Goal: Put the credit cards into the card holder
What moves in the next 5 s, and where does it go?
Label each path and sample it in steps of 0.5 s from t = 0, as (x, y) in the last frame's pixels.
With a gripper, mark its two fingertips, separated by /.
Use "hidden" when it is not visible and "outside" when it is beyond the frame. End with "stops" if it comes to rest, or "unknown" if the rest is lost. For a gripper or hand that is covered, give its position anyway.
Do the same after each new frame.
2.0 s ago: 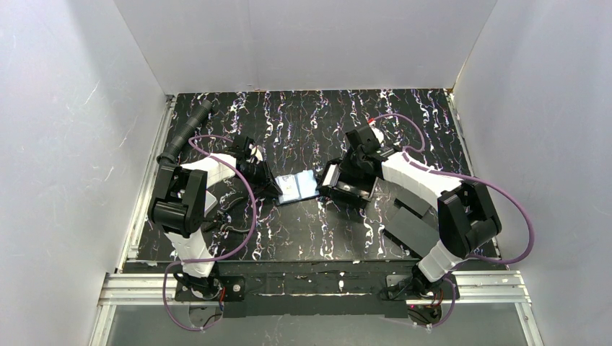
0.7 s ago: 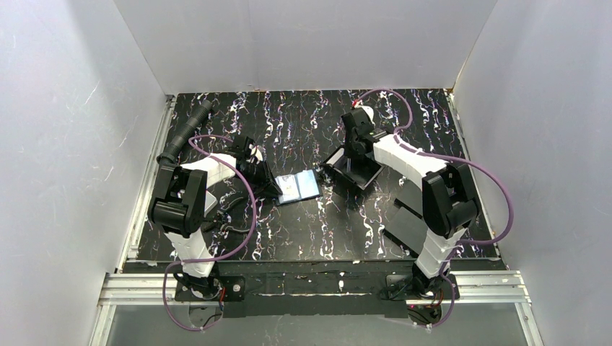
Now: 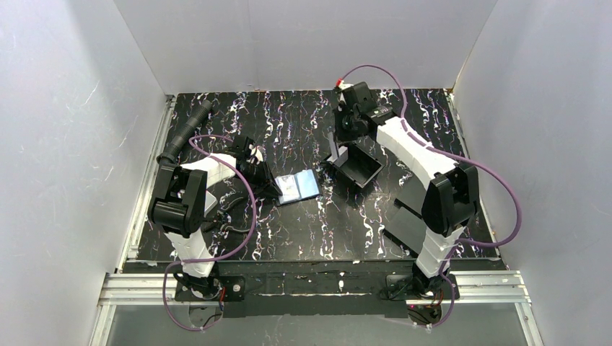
white card with black stripe: (333, 146) (309, 182) (307, 189) (306, 192) (301, 190) (295, 184) (293, 183) (291, 183) (291, 183) (288, 186) (288, 188)
robot's right gripper: (334, 139)/(334, 139) (308, 176)/(308, 176) (307, 182)/(307, 182) (306, 184)/(306, 184) (302, 180)/(302, 180) (298, 174)/(298, 174) (297, 172)/(297, 172) (297, 173)/(297, 173) (295, 175)/(296, 175) (290, 181)/(293, 181) (285, 184)/(294, 183)

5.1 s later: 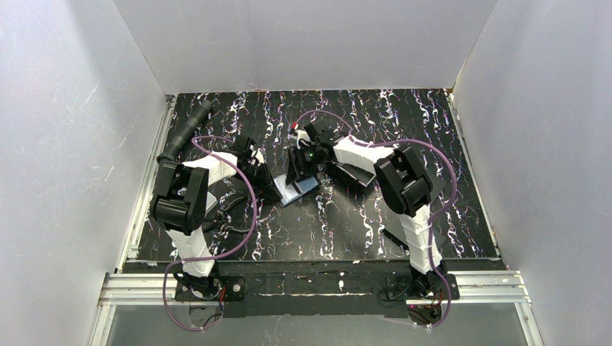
robot's left gripper: (280, 199)/(281, 198) (280, 199)/(281, 198) (279, 201)/(281, 200) (274, 200)/(278, 198) (267, 192)/(282, 187) (273, 187)/(289, 182) stops
robot's right gripper: (286, 183)/(294, 182) (284, 187)/(295, 186) (283, 187)/(293, 188) (284, 177)/(301, 175) (334, 139)/(358, 149) (332, 142)/(352, 156) (329, 144)/(347, 158) (330, 147)/(347, 161) (332, 147)/(344, 157) (334, 147)/(343, 154) (337, 144)/(343, 149)

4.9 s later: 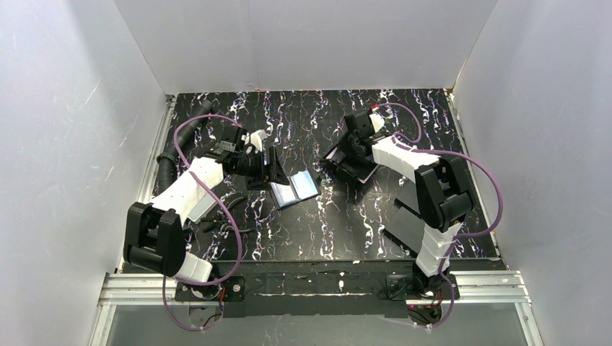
white card with black stripe: (335, 154) (330, 149) (330, 148) (331, 148) (310, 141) (300, 136) (289, 154) (289, 183) stops
robot's left gripper: (274, 187)/(289, 184) (274, 188)/(289, 184) (274, 188)/(289, 184) (282, 176)/(296, 169) (287, 146)/(293, 138) (292, 137)/(293, 136) (284, 159)/(284, 159) (290, 187)/(290, 187) stops
robot's right gripper: (338, 145)/(343, 148) (341, 148)/(341, 148) (344, 150)/(344, 150) (337, 126)/(337, 126) (309, 132)/(309, 132) (303, 126)/(303, 126) (312, 139)/(325, 140) (311, 184)/(311, 184) stops

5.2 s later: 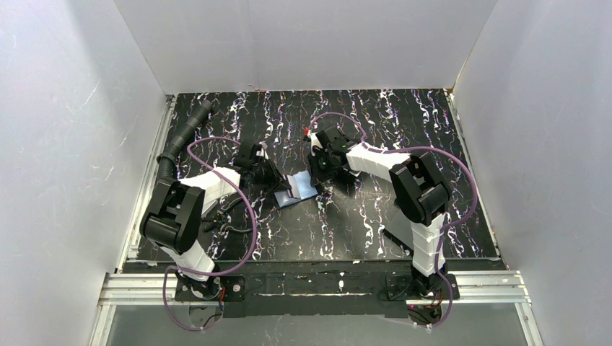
robot's left gripper: (291, 187)/(291, 187) (291, 188)/(291, 188) (292, 187)/(292, 187) (294, 188)/(294, 188) (293, 190)/(293, 190) (293, 188)/(293, 188) (294, 190)/(296, 187) (292, 191)/(300, 185) (294, 191)/(305, 185) (283, 195)/(301, 189) (272, 191)/(292, 186)

